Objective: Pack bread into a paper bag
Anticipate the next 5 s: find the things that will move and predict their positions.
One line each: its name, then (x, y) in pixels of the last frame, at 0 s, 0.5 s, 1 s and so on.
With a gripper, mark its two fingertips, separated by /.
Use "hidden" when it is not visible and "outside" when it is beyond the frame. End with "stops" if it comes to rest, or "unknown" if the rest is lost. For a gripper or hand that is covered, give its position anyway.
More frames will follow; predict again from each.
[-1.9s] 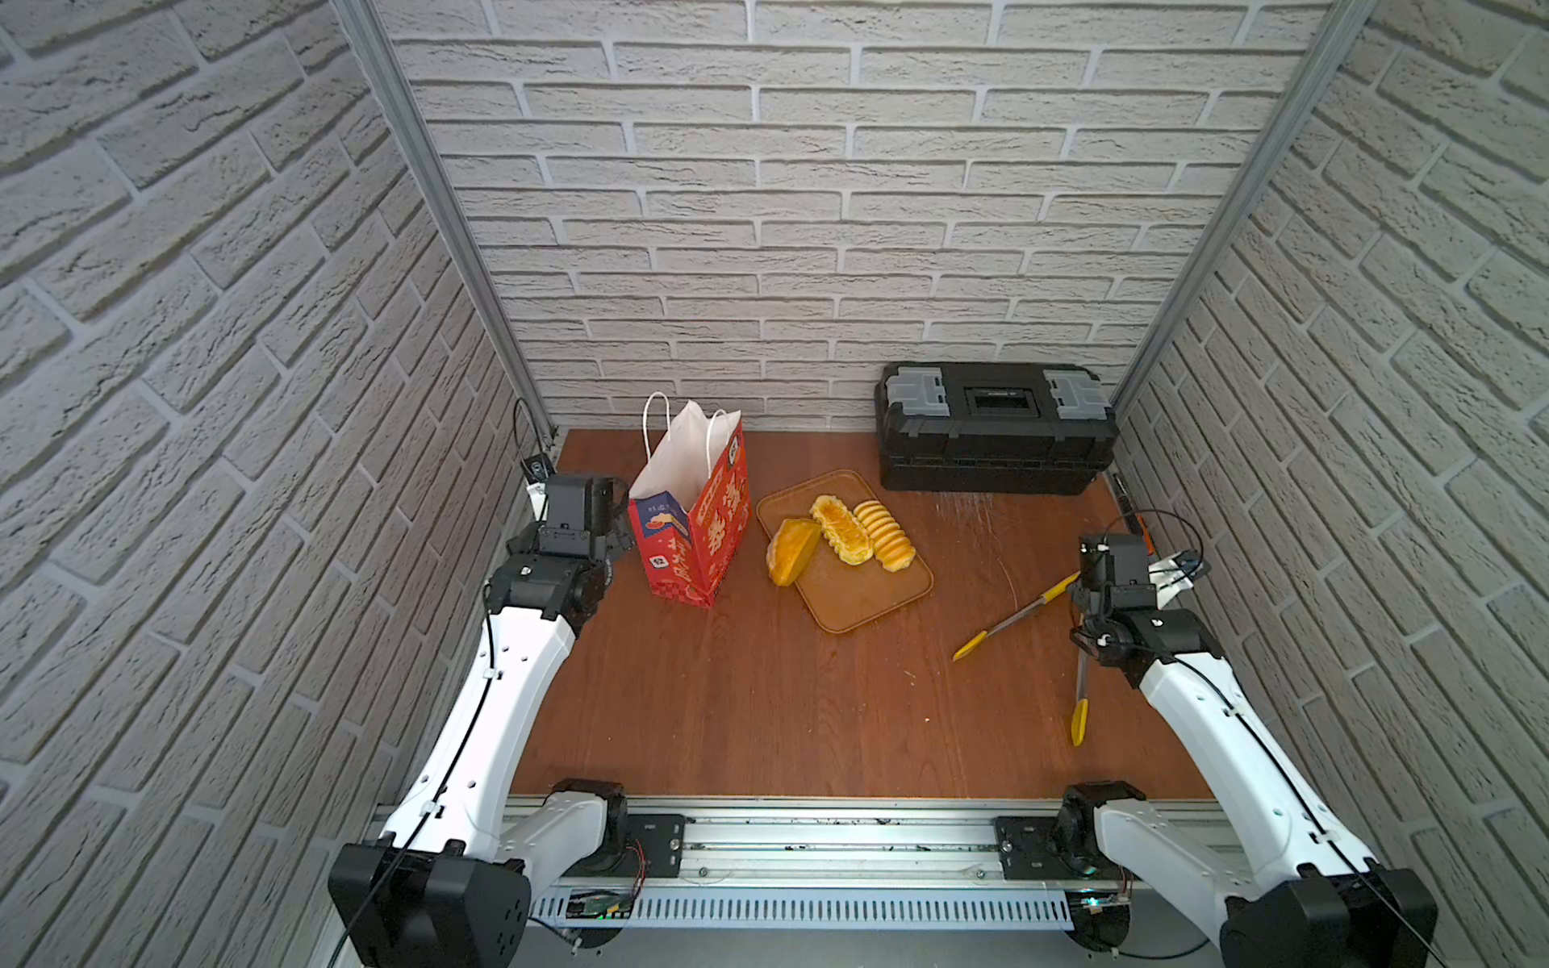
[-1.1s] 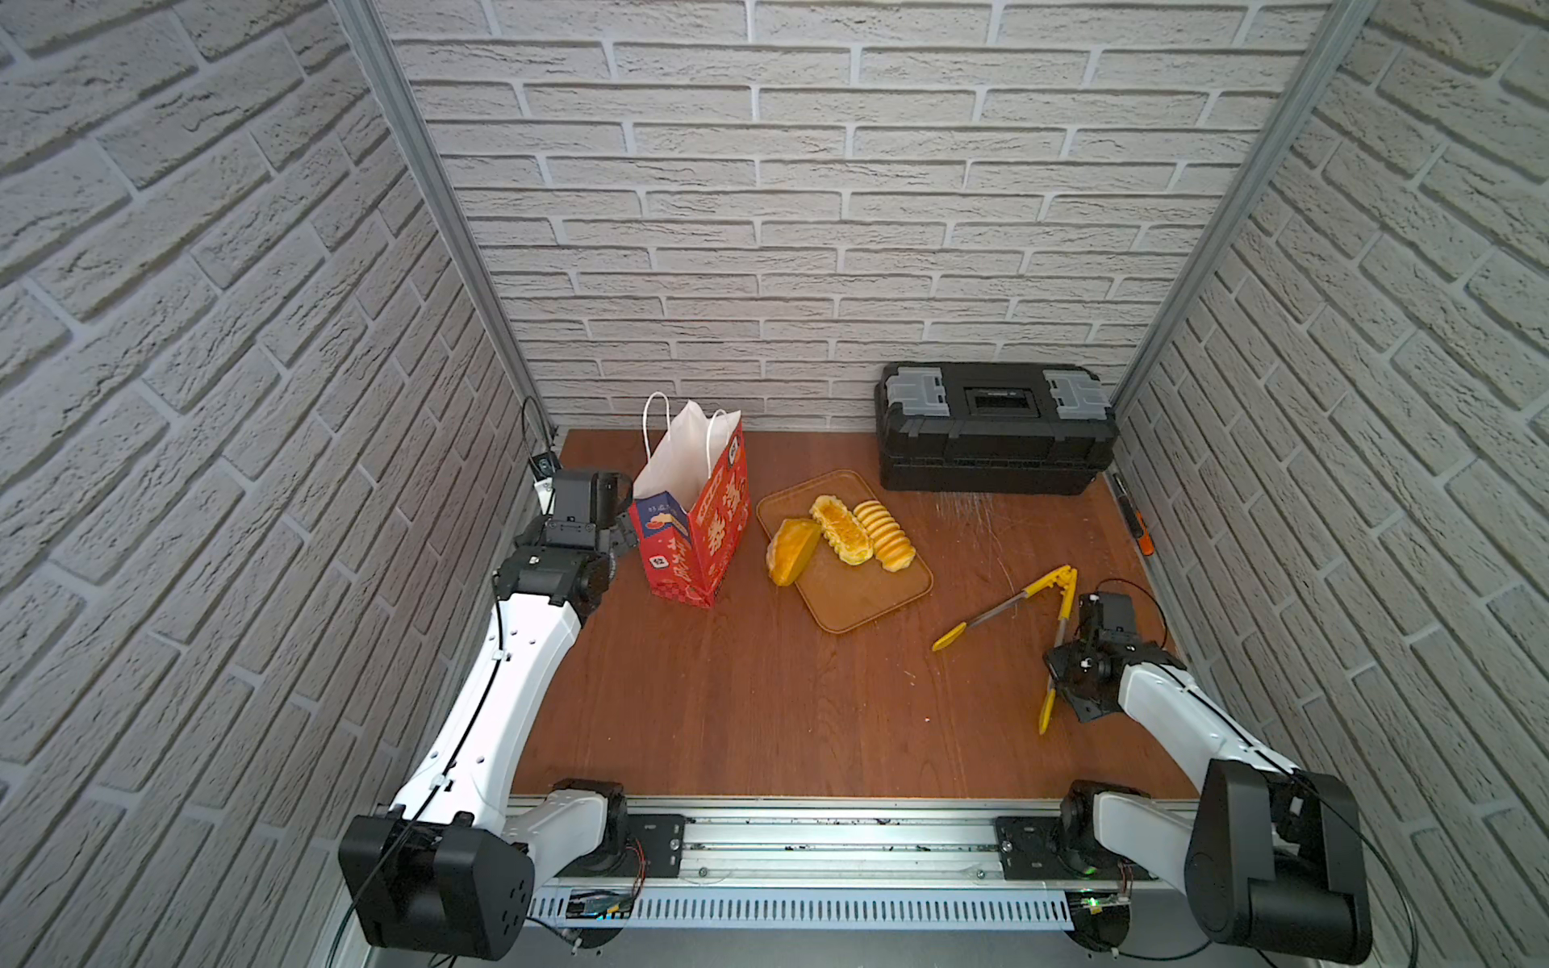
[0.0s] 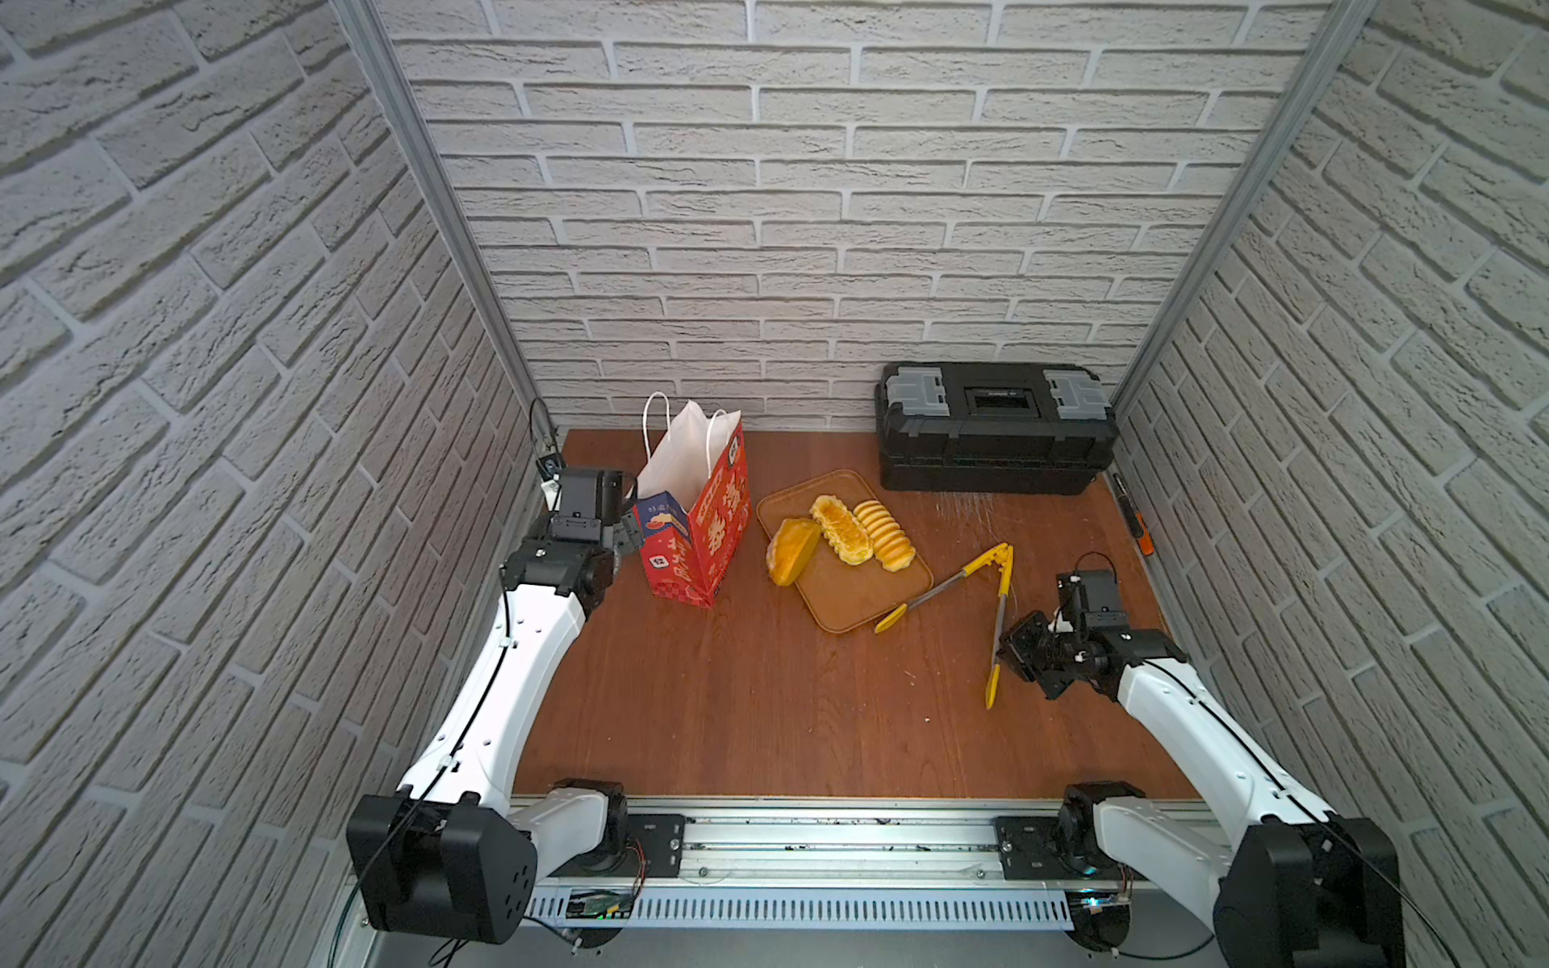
plump oval bread roll: (791, 549) (791, 549) (791, 549) (791, 549) (791, 549) (792, 547) (801, 518) stops
long golden bread: (840, 530) (840, 530) (840, 530) (840, 530) (840, 530) (839, 527) (823, 486) stops
ridged spiral bread: (883, 535) (883, 535) (883, 535) (883, 535) (883, 535) (882, 532) (862, 489) stops
brown tray: (845, 552) (845, 552) (845, 552) (845, 552) (845, 552) (843, 549) (825, 503) stops
right gripper: (1014, 670)/(1002, 636) (990, 561)/(971, 535) (968, 574)/(944, 549) (966, 584)/(939, 563) (968, 601)/(939, 582) (966, 608)/(937, 593) (967, 612)/(938, 595) (984, 608)/(959, 581) (997, 589)/(989, 555) (991, 573)/(986, 540) (992, 552)/(987, 519)

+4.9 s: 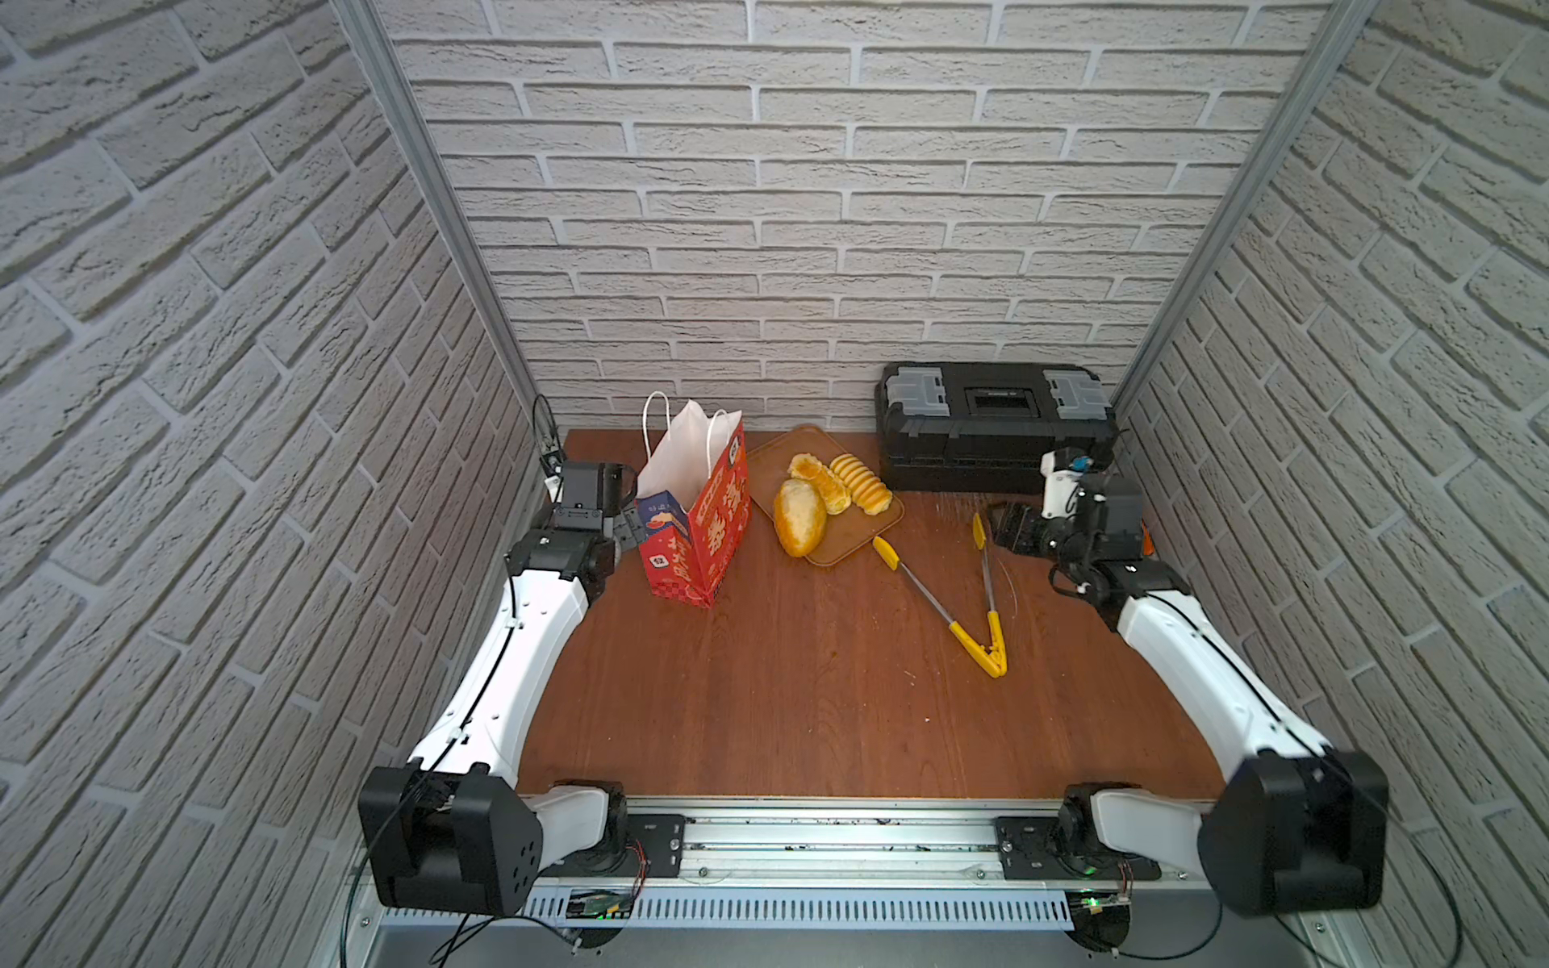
yellow and steel tongs: (966, 605) (966, 605) (966, 605) (966, 605) (966, 605) (966, 605) (963, 593) (958, 576) (941, 558) (873, 552) (842, 548)
right gripper: (995, 544)/(990, 513) (985, 571)/(978, 537) (932, 629)/(966, 593) (940, 621)/(987, 604) (941, 621)/(994, 609) (941, 622)/(997, 612) (945, 614)/(995, 605) (949, 601)/(991, 591) (939, 589)/(975, 578) (879, 586)/(911, 570) (845, 578)/(877, 563)

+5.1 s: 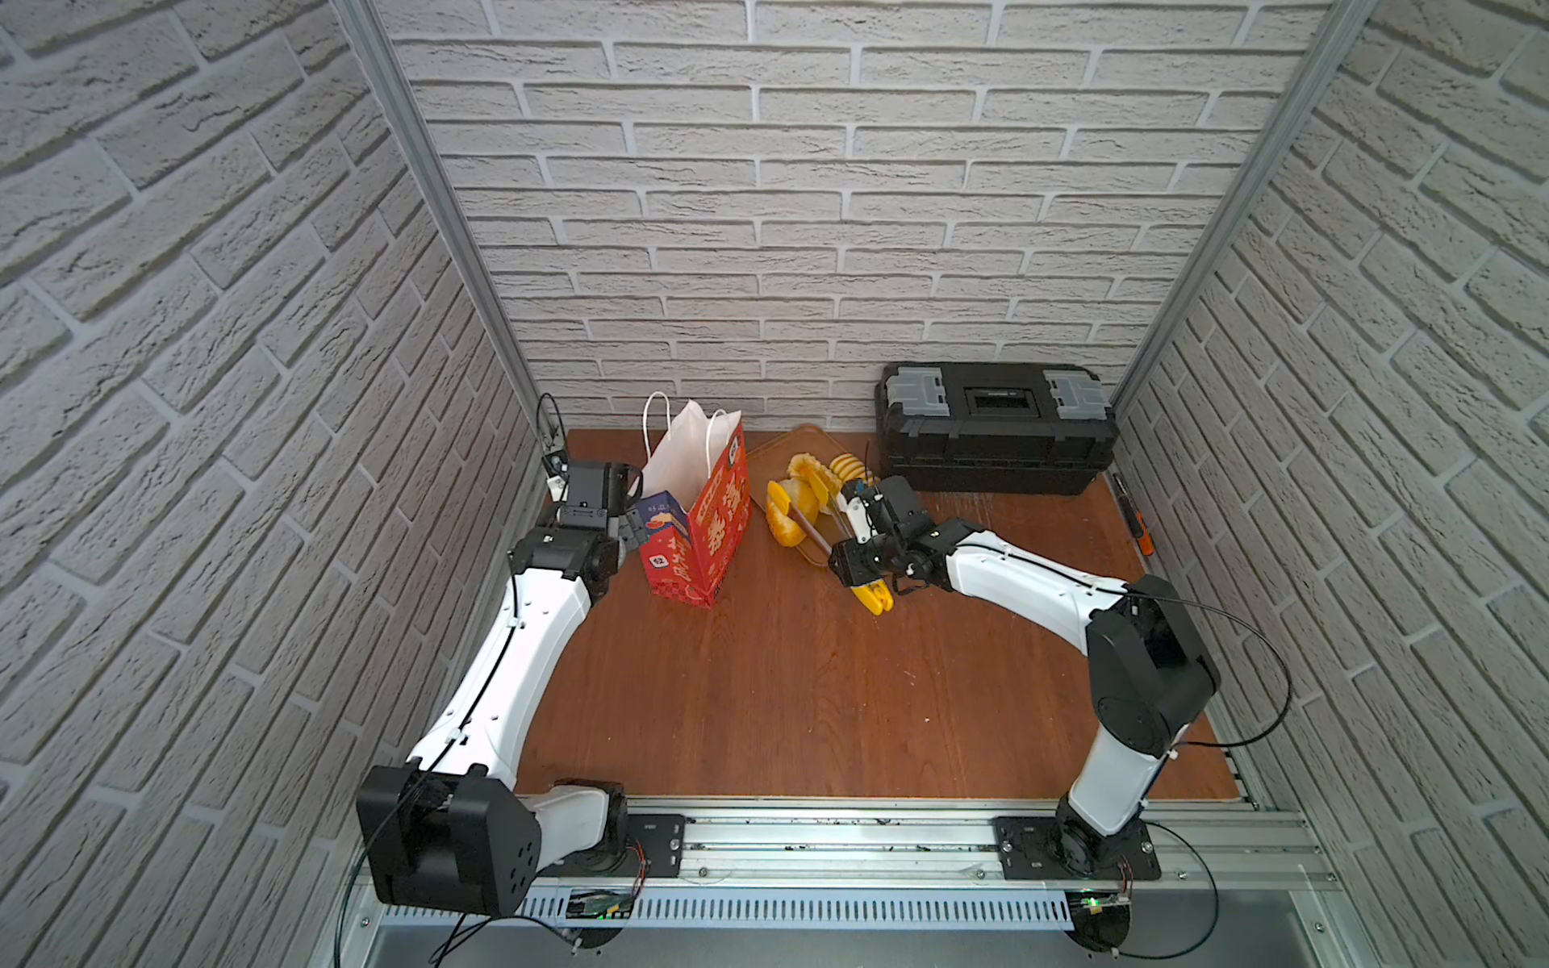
yellow and steel tongs: (837, 547) (836, 548) (835, 549) (840, 537) (854, 506) (867, 501) (871, 581) stops
plump oval bread roll: (791, 513) (790, 511) (789, 508) (789, 508) (816, 520) (818, 540) (818, 542) (821, 540) stops
right gripper: (840, 576)/(871, 561) (839, 578)/(868, 565) (837, 581)/(864, 569) (842, 569)/(871, 554) (864, 542)/(891, 528) (876, 540)/(903, 525) (879, 610)/(908, 595) stops

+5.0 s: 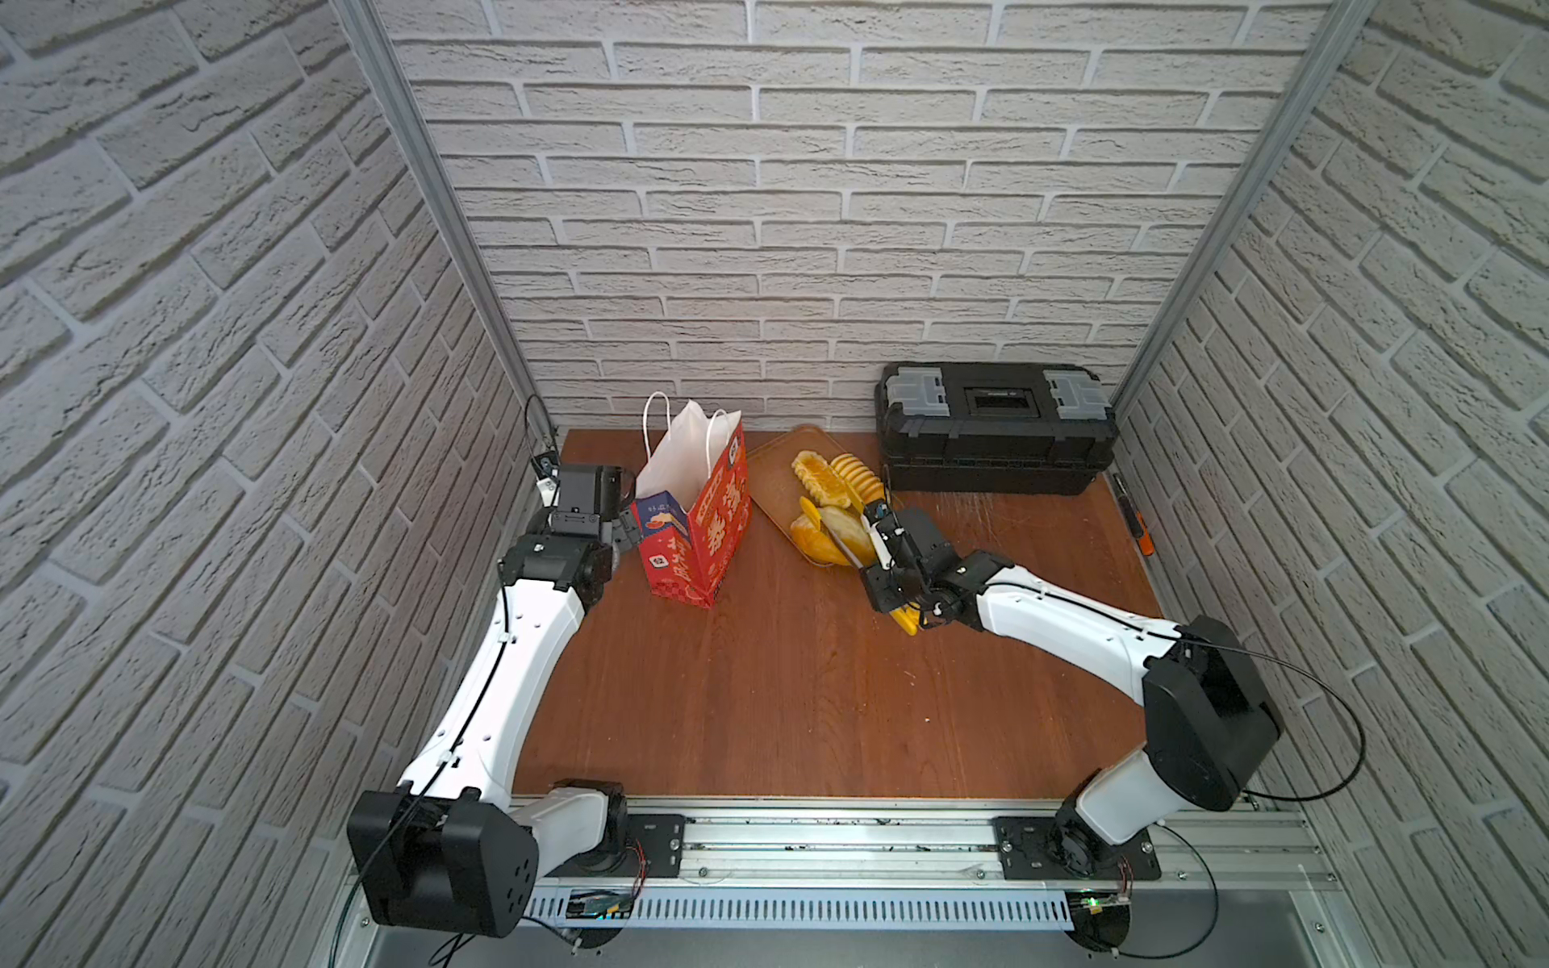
yellow and steel tongs: (869, 571) (873, 578) (878, 584) (883, 589) (887, 591) stops
plump oval bread roll: (833, 537) (832, 539) (831, 541) (837, 542) (855, 541) (873, 540) stops
right gripper: (874, 603)/(905, 588) (874, 612)/(908, 597) (874, 621)/(911, 607) (875, 625)/(914, 612) (876, 620)/(916, 610) stops

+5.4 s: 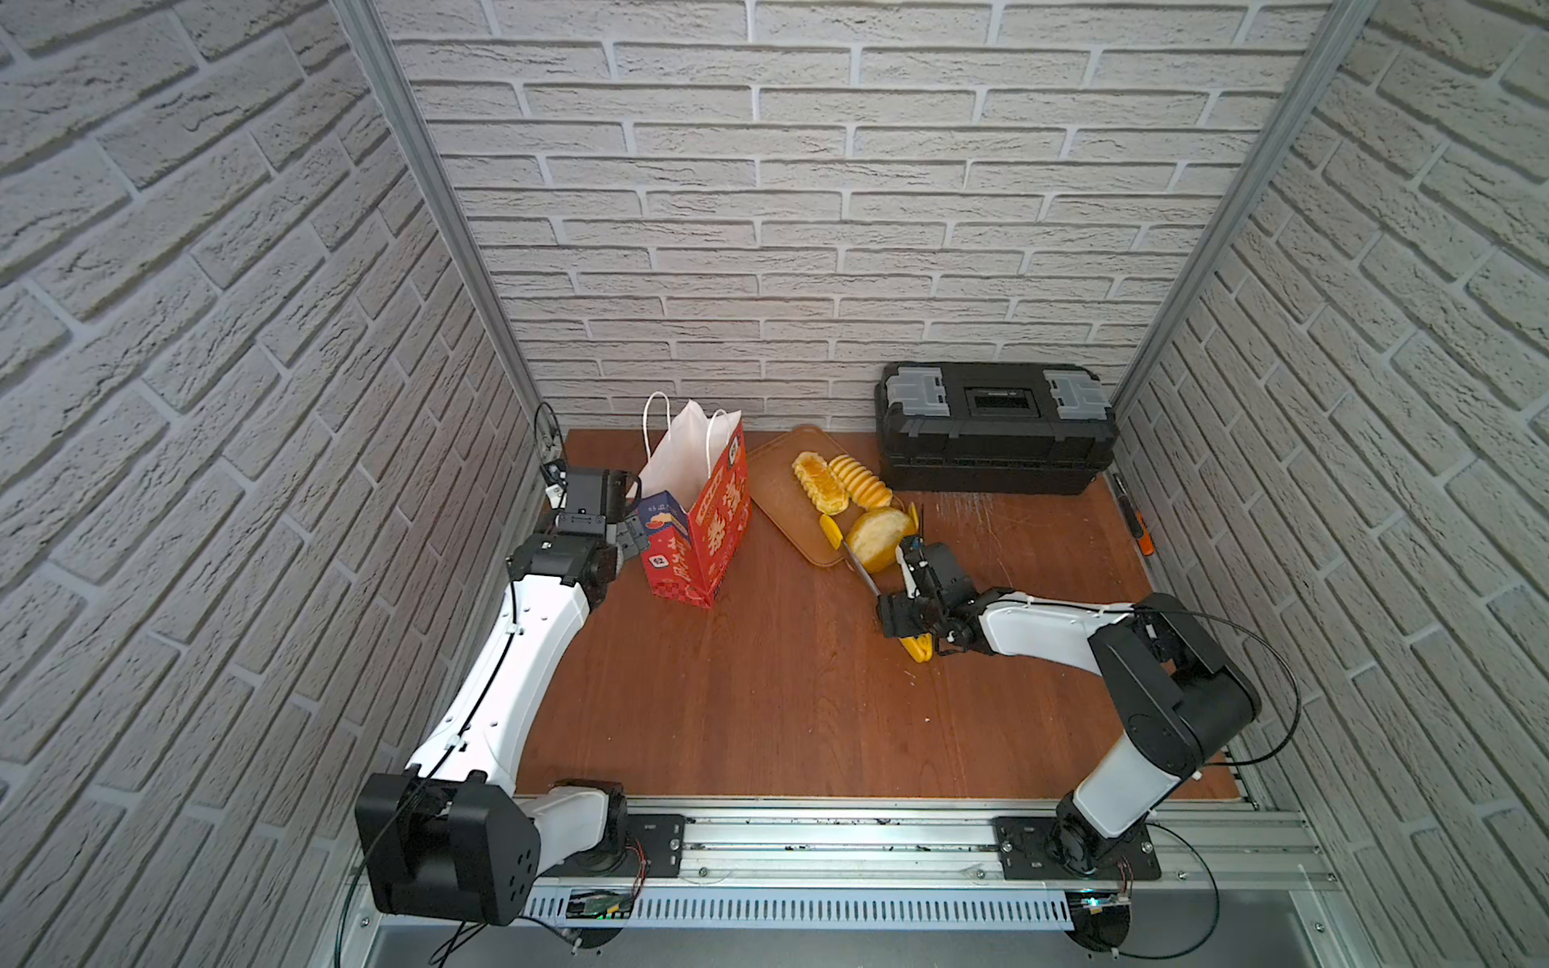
yellow and steel tongs: (893, 588) (907, 590) (921, 580) (881, 544) (760, 494) (683, 485) (715, 485) (722, 502) stops
plump oval bread roll: (879, 537) (892, 534) (900, 516) (844, 472) (704, 423) (636, 424) (682, 422) (691, 439) (682, 444) (671, 447) (668, 450)
left gripper: (641, 520)/(639, 537) (641, 522)/(639, 539) (639, 524)/(636, 541) (628, 525)/(626, 545) (612, 525)/(612, 552) (597, 532)/(600, 559) stops
right gripper: (883, 622)/(925, 612) (900, 625)/(935, 617) (917, 619)/(948, 610) (883, 587)/(916, 572) (772, 537)/(808, 513) (702, 533)/(736, 510) (725, 528)/(759, 508) (732, 540)/(768, 518) (726, 541)/(765, 519) stops

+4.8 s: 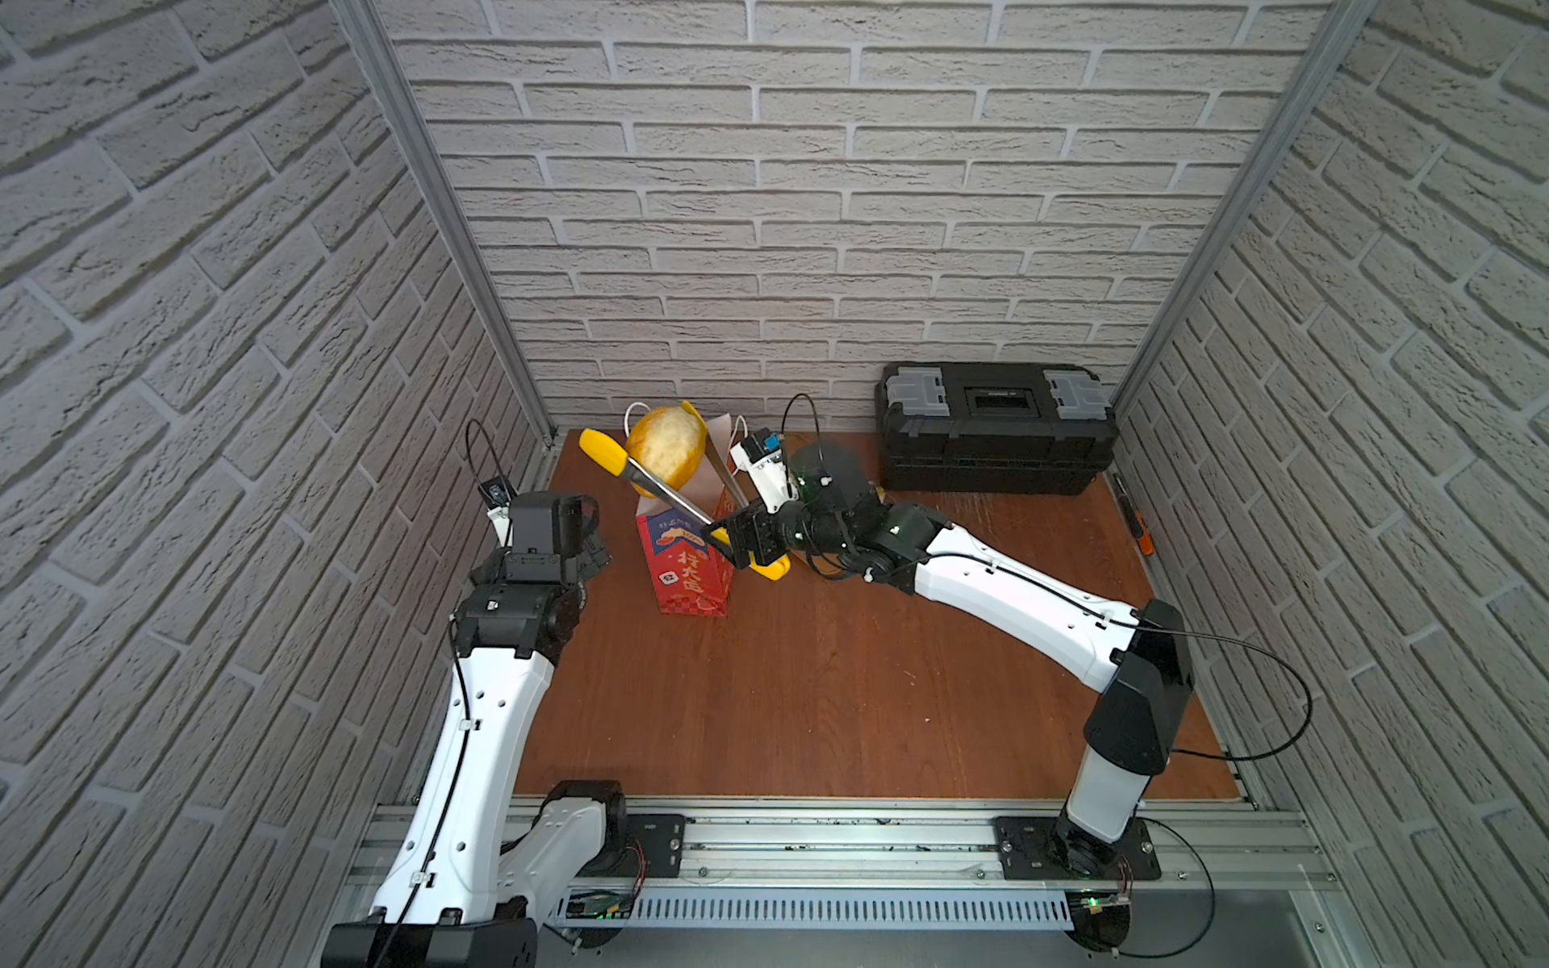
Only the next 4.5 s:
right gripper: (714, 540)/(755, 515) (713, 542)/(754, 514) (710, 534)/(750, 505) (709, 522)/(748, 496) (718, 531)/(754, 502) (733, 557)/(765, 518) (724, 557)/(758, 515) (728, 548)/(758, 515) (737, 544)/(767, 517) (748, 542)/(787, 520)

